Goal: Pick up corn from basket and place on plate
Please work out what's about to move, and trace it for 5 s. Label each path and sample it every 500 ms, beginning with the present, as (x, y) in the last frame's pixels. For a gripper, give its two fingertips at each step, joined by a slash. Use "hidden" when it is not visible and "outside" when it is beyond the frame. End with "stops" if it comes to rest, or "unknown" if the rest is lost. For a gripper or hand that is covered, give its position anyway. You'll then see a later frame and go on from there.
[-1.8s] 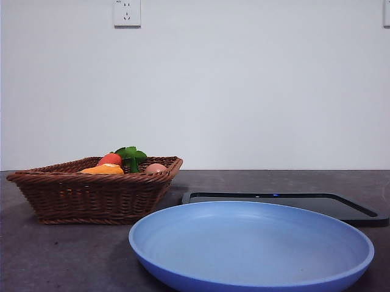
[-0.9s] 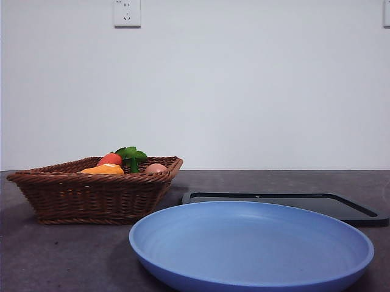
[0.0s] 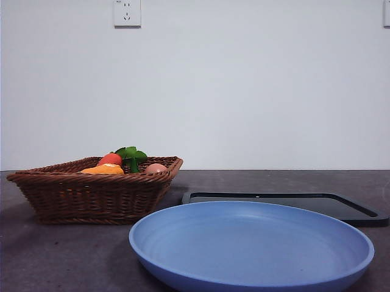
blue plate: (251, 249) (251, 249) (251, 249) (255, 232) (263, 165) (276, 88) (283, 89) (286, 89) (285, 101) (258, 134) (247, 149)
orange-yellow corn cob: (96, 179) (96, 179) (96, 179) (96, 179) (96, 179) (96, 179) (96, 179) (98, 179) (105, 135) (173, 89) (221, 125)
left gripper: outside outside outside outside (18, 79)/(37, 64) (57, 133)/(97, 127) (79, 176)/(114, 179) (79, 184)/(106, 188) (90, 137)/(119, 142) (161, 91)/(194, 91) (208, 127)/(244, 129)
right gripper: outside (339, 148)/(376, 174) (316, 207)/(348, 213) (317, 206)/(334, 208) (328, 146)/(334, 150) (340, 81)/(346, 85) (347, 80)/(352, 85) (349, 80)/(354, 85) (346, 91)/(351, 96) (319, 129)/(324, 132) (308, 143)/(313, 147)

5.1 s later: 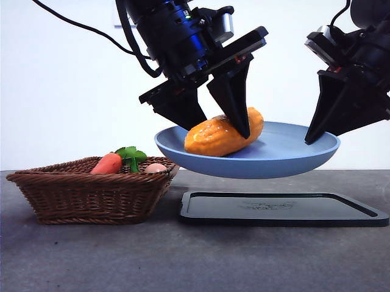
blue plate: (247, 150) (246, 144) (259, 158) (270, 175) (272, 194) stops
orange-yellow corn cob: (224, 133) (231, 129) (262, 149) (286, 170) (284, 189) (278, 188) (273, 187) stops
left gripper: (211, 135)/(247, 138) (208, 127)/(258, 120) (200, 75)/(248, 52) (194, 35)/(240, 0) (194, 36)/(239, 0) (194, 36)/(239, 0) (194, 36)/(237, 3) (200, 31)/(228, 10) (211, 22)/(217, 17) (213, 19)/(220, 14) outside
right gripper: (308, 144)/(313, 147) (306, 143)/(311, 146) (318, 152)/(323, 156) (326, 166)/(331, 170) (324, 186)/(333, 194) (323, 165)/(344, 183) (361, 70)/(372, 88) (384, 11)/(389, 30) outside (381, 21)/(387, 25) (370, 16)/(378, 21)

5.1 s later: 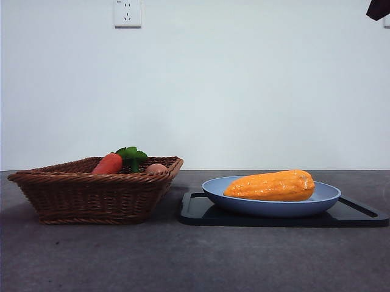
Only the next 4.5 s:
right gripper: (367, 15)/(375, 20) (367, 15)/(375, 20) (367, 15)/(375, 20) (367, 15)/(375, 20) (367, 15)/(375, 20) (372, 7)/(381, 12) outside outside outside outside

